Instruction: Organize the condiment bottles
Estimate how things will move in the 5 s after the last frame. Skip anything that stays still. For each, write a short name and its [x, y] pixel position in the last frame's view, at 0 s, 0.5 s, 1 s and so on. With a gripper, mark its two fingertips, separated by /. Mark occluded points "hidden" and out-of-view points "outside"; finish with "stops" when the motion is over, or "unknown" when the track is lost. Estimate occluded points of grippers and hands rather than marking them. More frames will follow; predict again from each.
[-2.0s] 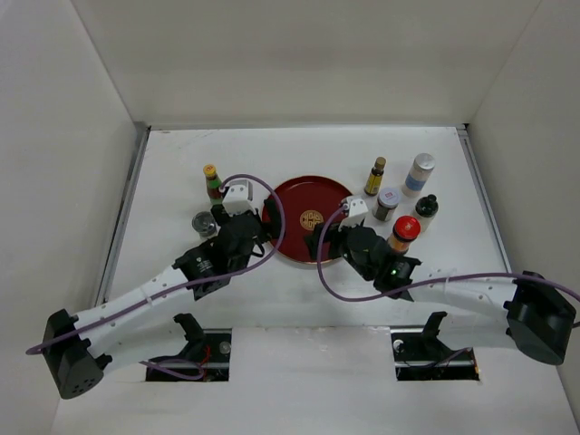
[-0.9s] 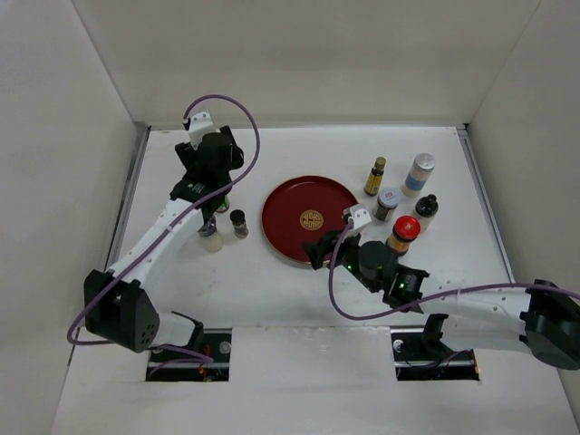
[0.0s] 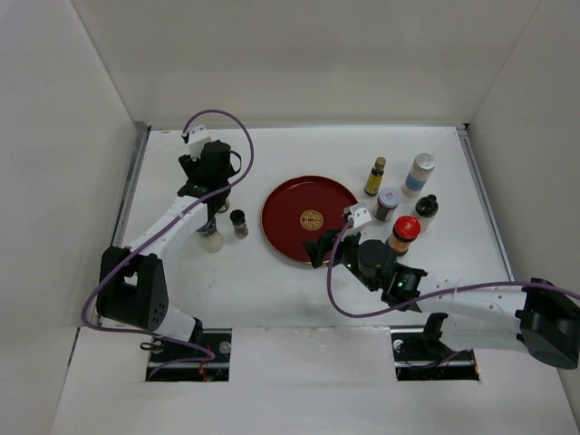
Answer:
green-label sauce bottle with yellow cap: [215, 187] [218, 185] [237, 175] [287, 178] [295, 178] stops
robot's left gripper: [200, 173]/[219, 165] [204, 172]/[214, 168] [226, 155]/[237, 152] [282, 154]/[293, 153] [288, 157]/[299, 157] [288, 158]/[311, 157] [250, 168]/[279, 165] [230, 215]/[254, 213] [225, 218]/[248, 216] [233, 213]/[246, 211] [237, 201]/[251, 199]
robot's right gripper: [303, 241]/[325, 231] [302, 243]/[324, 233] [308, 240]/[329, 231] [324, 228]/[345, 222] [327, 227]/[348, 221] [327, 226]/[348, 221] [330, 225]/[347, 221] stops

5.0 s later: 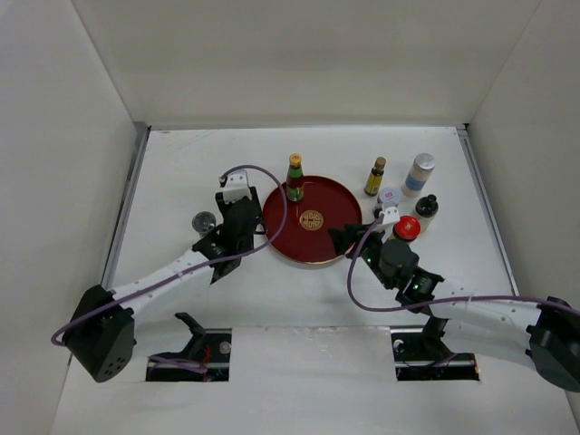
white grinder jar with clear dark top: [208, 232] [208, 232] [208, 232] hidden hidden hidden hidden [266, 233] [277, 227] [283, 223] [283, 223]
robot's left gripper: [237, 201]/[251, 199] [268, 194]/[282, 193] [269, 193]/[287, 192] [242, 187]/[275, 182] [185, 218]/[218, 206] [186, 226]/[216, 213] [196, 223]/[216, 214] [236, 218]/[259, 216] [270, 207]/[292, 208] [273, 206]/[294, 208] [268, 204]/[301, 206]
robot's right gripper: [329, 228]/[344, 224] [329, 227]/[345, 224] [329, 227]/[345, 224] [327, 228]/[346, 223] [324, 229]/[349, 223] [323, 230]/[348, 224] [322, 231]/[347, 225] [332, 228]/[339, 226] [339, 222]/[359, 220] [381, 214]/[414, 224] [393, 224]/[425, 235]

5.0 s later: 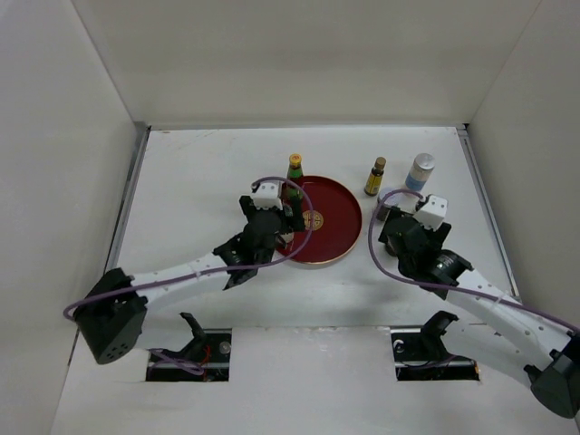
sauce jar with red lid: hidden [403, 235] [375, 228] [324, 212] [306, 200] stops
short dark jar with white lid: [387, 204] [387, 204] hidden [387, 204] [387, 204] [387, 204] hidden hidden hidden hidden [333, 192]
robot's left gripper: [267, 204]/[300, 205] [241, 209]/[274, 208] [236, 207]/[267, 204] stops
robot's right gripper: [392, 225]/[424, 235] [393, 226]/[416, 234] [373, 225]/[399, 228] [307, 198]/[330, 196] [295, 191]/[320, 189] [351, 166]/[379, 173] [372, 187]/[399, 195] [379, 197]/[398, 203] [364, 188]/[385, 193] [328, 186]/[348, 188] [334, 164]/[358, 170]

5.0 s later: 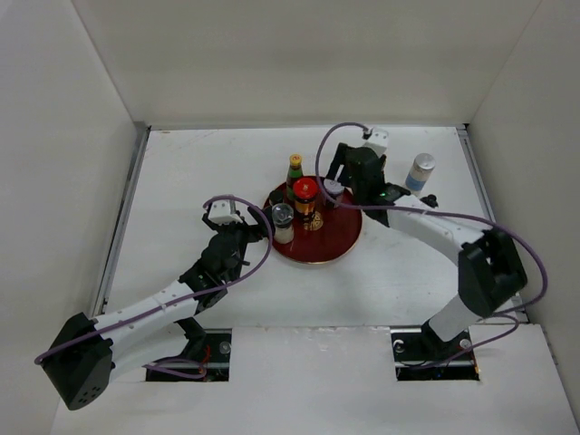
slim yellow-label bottle: hidden [375, 177] hidden hidden hidden hidden [305, 227] stops
white bottle with black cap: [422, 213] [422, 213] [422, 213] [422, 213] [422, 213] [422, 213] [422, 213] [422, 213] [399, 212] [349, 211] [332, 214]
robot's right gripper: [334, 164]/[358, 170] [370, 165]/[392, 171] [374, 168]/[386, 170] [369, 178]/[382, 180] [312, 215]/[325, 213] [293, 226]/[316, 222] [387, 177]/[417, 191] [414, 196]/[442, 210] [405, 202]/[426, 210] [329, 207]/[351, 207] [321, 205]/[346, 206]

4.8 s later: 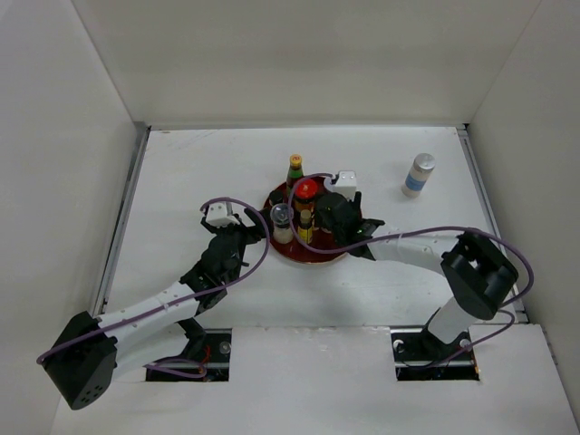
blue-label shaker with silver lid: [418, 175] [418, 175] [418, 175] [418, 175] [418, 175] [416, 173] [393, 181] [358, 200] [335, 221] [324, 230] [324, 230]
robot's left gripper: [237, 213]/[267, 208] [237, 213]/[267, 208] [238, 213]/[268, 208] [242, 216]/[272, 212] [243, 215]/[273, 210] [243, 214]/[272, 210] [243, 214]/[273, 210] [241, 211]/[270, 207] [237, 211]/[267, 205] [228, 213]/[259, 204] [225, 215]/[255, 205]
robot's right gripper: [321, 210]/[344, 210] [364, 174]/[393, 183] [406, 149]/[434, 161] [413, 147]/[441, 158] [415, 149]/[444, 160] [408, 156]/[434, 166] [402, 170]/[422, 177] [356, 196]/[378, 197] [325, 216]/[347, 214] [310, 223]/[338, 220] [365, 198]/[395, 206]

